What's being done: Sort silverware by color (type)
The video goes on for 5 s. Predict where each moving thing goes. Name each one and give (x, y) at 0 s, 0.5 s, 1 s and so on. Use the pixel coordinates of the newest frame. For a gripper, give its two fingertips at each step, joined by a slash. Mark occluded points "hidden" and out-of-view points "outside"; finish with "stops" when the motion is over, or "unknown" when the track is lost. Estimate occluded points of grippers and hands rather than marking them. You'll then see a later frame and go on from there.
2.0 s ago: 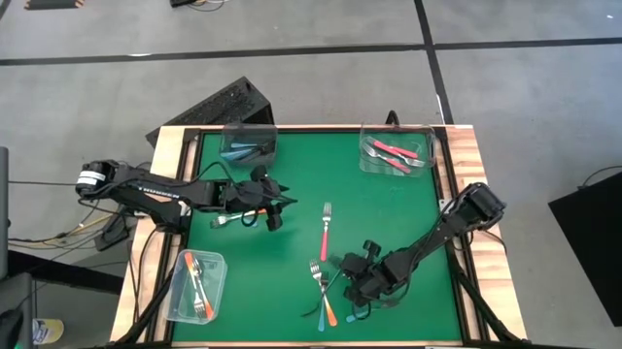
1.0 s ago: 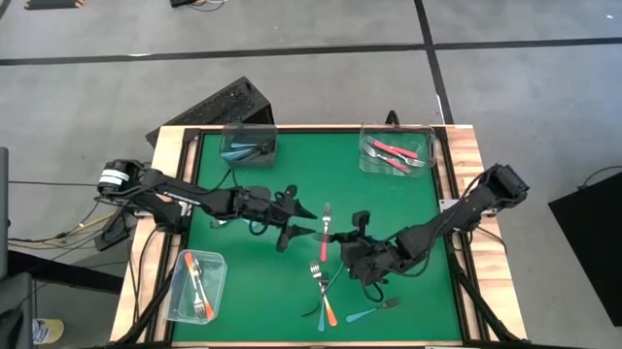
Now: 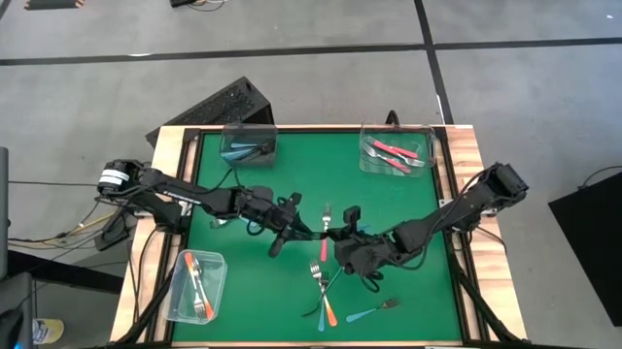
blue-handled fork: (340, 233) (274, 210) hidden hidden hidden hidden (247, 161) (247, 157) (248, 153) (249, 148) (252, 148)
robot's left gripper: (313, 237)/(312, 239) (294, 202)/(294, 202) (251, 150)/(251, 150) (243, 166)/(243, 166) (242, 166)/(242, 166) (240, 176)/(240, 176) (240, 172)/(240, 172) (256, 150)/(258, 152) (267, 117)/(275, 126) (260, 134)/(267, 143) (244, 152)/(249, 161)
robot's right gripper: (327, 233)/(327, 231) (333, 219)/(337, 210) (336, 204)/(341, 196) (351, 200)/(355, 193) (363, 203)/(369, 197) (374, 207)/(380, 201) (376, 213)/(381, 207) (377, 215)/(384, 207) (378, 219)/(387, 210) (381, 227)/(389, 218) (383, 230)/(391, 222)

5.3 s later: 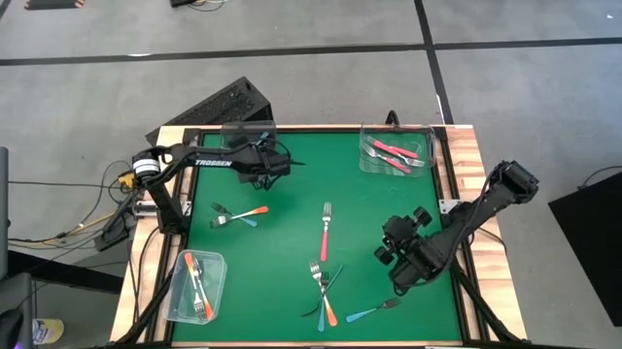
blue-handled fork: (255, 148) (256, 148) (256, 148) hidden hidden (268, 143) stops
blue-handled fork: (373, 310) (373, 310) (373, 310) (373, 310) (373, 310) (373, 310) (373, 310) (373, 310) (367, 307) (363, 288) (358, 269)
dark plastic container: (248, 142) (249, 142) (250, 142) (262, 142) stops
robot's left gripper: (244, 151)/(249, 161) (237, 156)/(242, 164) (240, 155)/(240, 155) (248, 139)/(248, 139) (236, 131)/(241, 138) (237, 128)/(245, 135) (278, 169)/(283, 177) (277, 179)/(282, 189) (272, 182)/(277, 192) (280, 194)/(285, 204) (316, 223)/(318, 234)
robot's right gripper: (383, 226)/(391, 218) (384, 225)/(391, 218) (384, 225)/(391, 217) (383, 225)/(390, 217) (375, 237)/(382, 229) (380, 283)/(383, 272) (384, 302)/(386, 291) (384, 319)/(384, 307) (377, 303)/(377, 300) (365, 271)/(365, 270) (366, 230)/(366, 229)

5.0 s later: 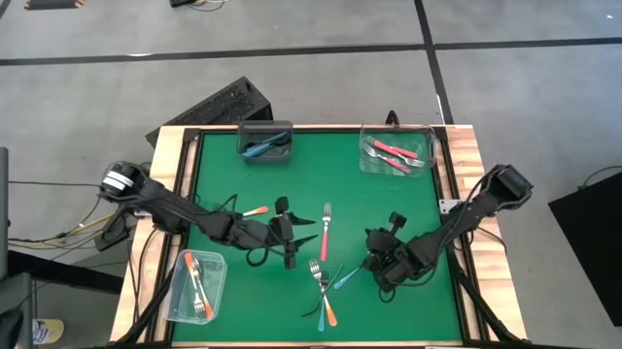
blue-handled fork: (358, 269) (357, 269) (355, 269) (354, 259) (352, 235) (339, 224) (325, 218) (321, 218) stops
robot's left gripper: (316, 223)/(318, 234) (318, 221)/(320, 232) (316, 222)/(318, 233) (316, 222)/(318, 233) (311, 210)/(314, 221) (298, 209)/(300, 220) (298, 212)/(297, 224) (306, 212)/(305, 224) (307, 210)/(306, 222) (318, 215)/(318, 218) (318, 212)/(318, 219)
robot's right gripper: (366, 230)/(366, 229) (358, 270)/(358, 262) (356, 275)/(355, 268) (357, 270)/(357, 269) (349, 240)/(349, 239) (334, 219)/(334, 219) (320, 218)/(320, 218) (312, 225)/(312, 225) stops

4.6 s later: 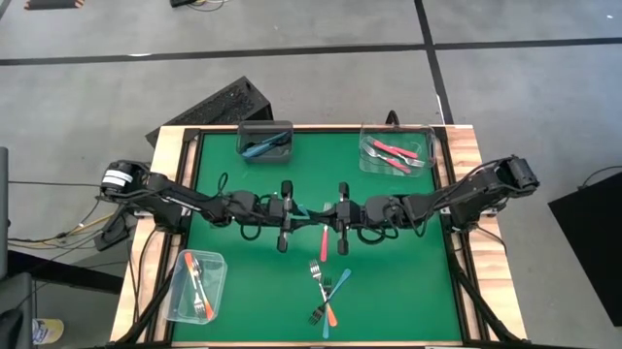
blue-handled fork: (318, 220) (318, 221) (318, 222) (315, 218) (309, 210) hidden hidden hidden hidden (271, 145) (271, 145)
robot's left gripper: (318, 215)/(318, 217) (318, 213)/(318, 220) (316, 212)/(316, 218) (315, 214)/(315, 215) (300, 186)/(300, 186) (272, 145)/(272, 145) (270, 139)/(270, 139) (266, 134)/(266, 134) (262, 129)/(266, 136) (290, 154)/(293, 162) (298, 202)/(299, 210)
robot's right gripper: (311, 221)/(311, 220) (312, 222)/(312, 222) (313, 226)/(313, 226) (313, 225)/(313, 225) (315, 218)/(316, 212) (318, 201)/(321, 193) (318, 204)/(321, 197) (317, 207)/(320, 200) (318, 212)/(321, 205) (325, 221)/(327, 215) (319, 228)/(321, 224)

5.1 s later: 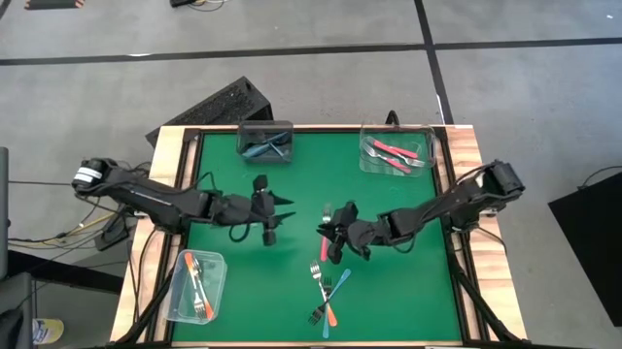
robot's left gripper: (293, 202)/(295, 211) (271, 196)/(275, 204) (261, 200)/(265, 207) (265, 221)/(268, 228) (257, 224)/(259, 231) (250, 208)/(254, 215) (251, 207)/(254, 214) (251, 209)/(254, 216) (253, 207)/(256, 214) (238, 223)/(241, 230) (240, 227)/(241, 231)
robot's right gripper: (317, 231)/(319, 226) (299, 234)/(301, 228) (283, 230)/(286, 219) (287, 235)/(290, 225) (299, 235)/(302, 225) stops

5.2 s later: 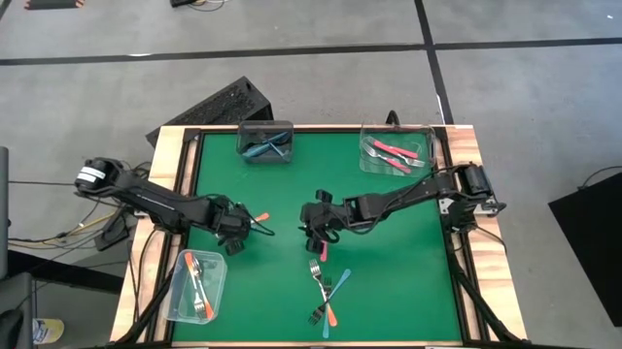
orange-handled fork: (242, 227) (241, 239) (199, 264) (202, 282) stops
robot's left gripper: (238, 228)/(238, 228) (233, 232)/(233, 232) (199, 244)/(198, 244) (192, 257)/(191, 257) (192, 273)/(191, 273) (190, 266)/(187, 268) (234, 231)/(233, 235) (235, 221)/(235, 227) (233, 210)/(234, 219) (227, 207)/(229, 216) (238, 213)/(238, 217)
robot's right gripper: (298, 230)/(301, 220) (301, 232)/(303, 222) (298, 231)/(300, 221) (295, 228)/(297, 218) (294, 226)/(297, 216) (295, 226)/(298, 217) (285, 215)/(289, 206) (284, 222)/(287, 213) (307, 221)/(310, 211) (316, 220)/(320, 210) (318, 222)/(321, 213)

